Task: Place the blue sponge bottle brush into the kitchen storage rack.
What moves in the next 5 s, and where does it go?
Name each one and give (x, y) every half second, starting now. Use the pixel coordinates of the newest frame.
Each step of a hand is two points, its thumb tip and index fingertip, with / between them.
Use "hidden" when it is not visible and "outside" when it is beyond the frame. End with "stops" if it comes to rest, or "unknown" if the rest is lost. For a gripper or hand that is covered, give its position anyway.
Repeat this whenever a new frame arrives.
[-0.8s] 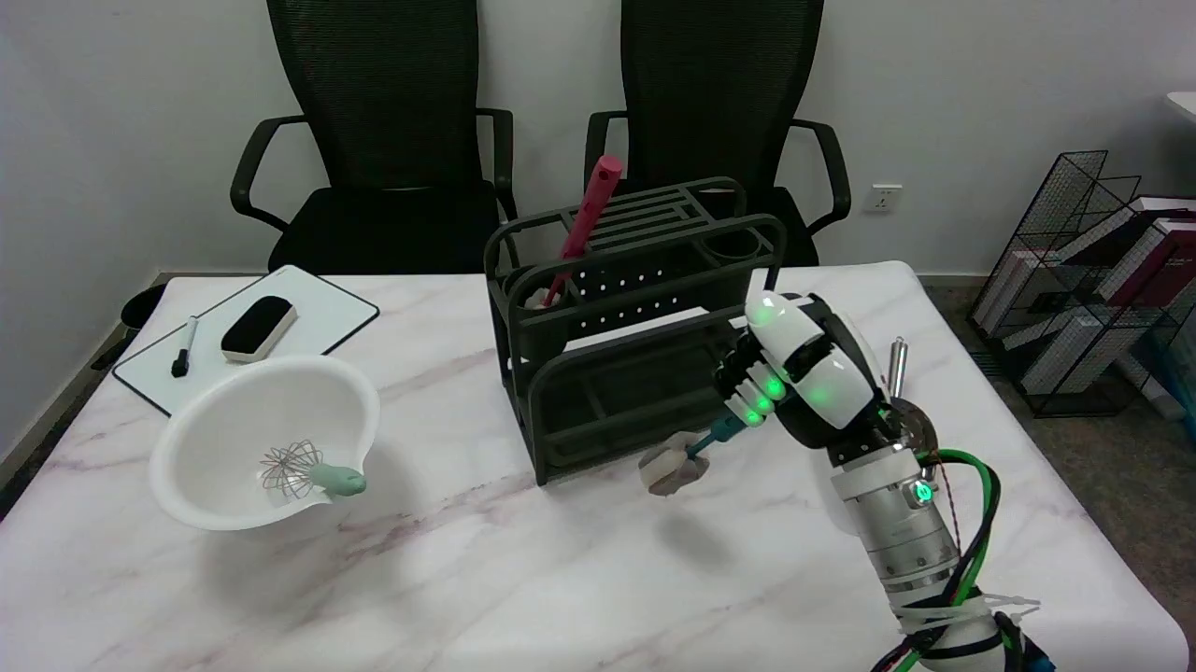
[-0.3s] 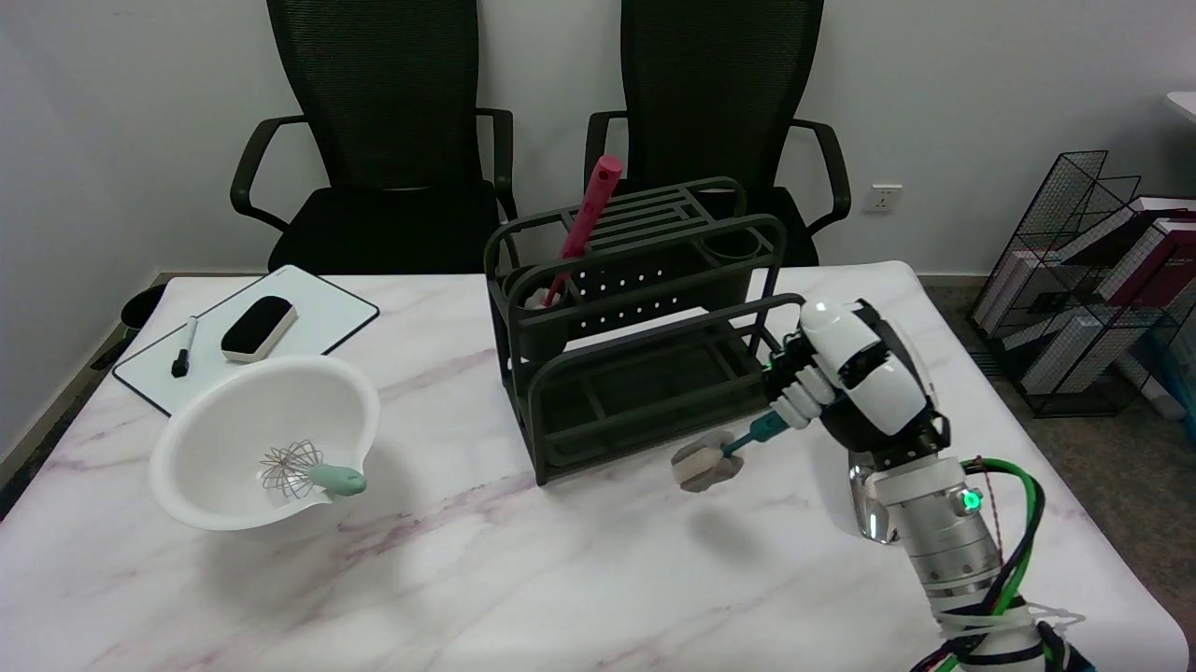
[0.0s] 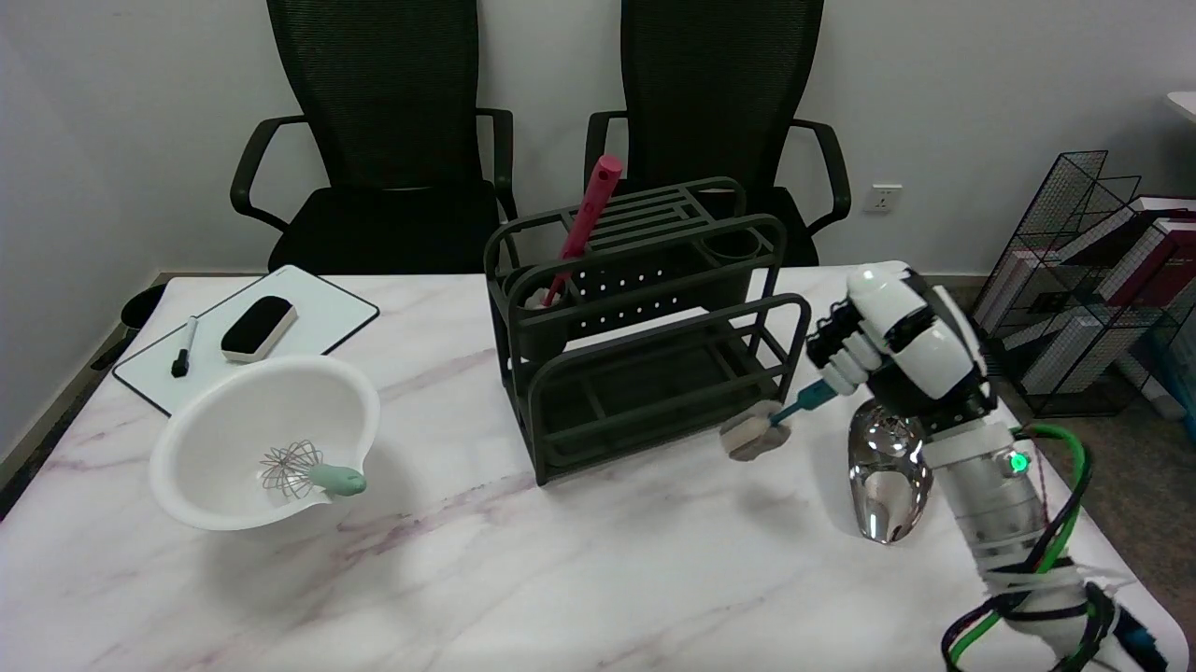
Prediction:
blue sponge bottle brush: (809, 398) (899, 329) (962, 258) (960, 188) (929, 118) (830, 60) (804, 81) (779, 102) (771, 132) (767, 150) (763, 161)
five-fingered robot hand: (858, 276)/(850, 342) (923, 198)/(933, 258) (989, 112)/(1000, 170) outside outside outside outside outside (764, 0)/(790, 15) (752, 0)/(785, 33) (745, 6)/(779, 48)

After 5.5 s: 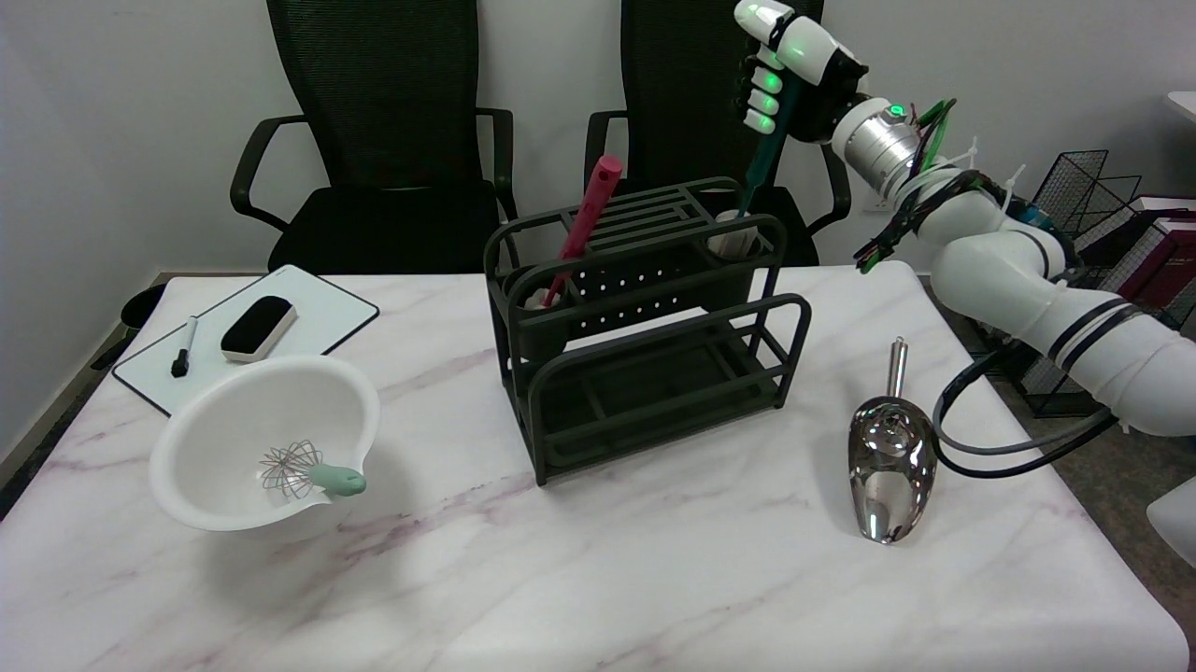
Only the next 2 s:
blue sponge bottle brush: (759, 170) (762, 175) (762, 193) (775, 200) (775, 200)
five-fingered robot hand: (740, 13)/(774, 62) (748, 28)/(744, 66) (734, 51)/(748, 24) (775, 45)/(796, 7) (882, 105)/(908, 58)

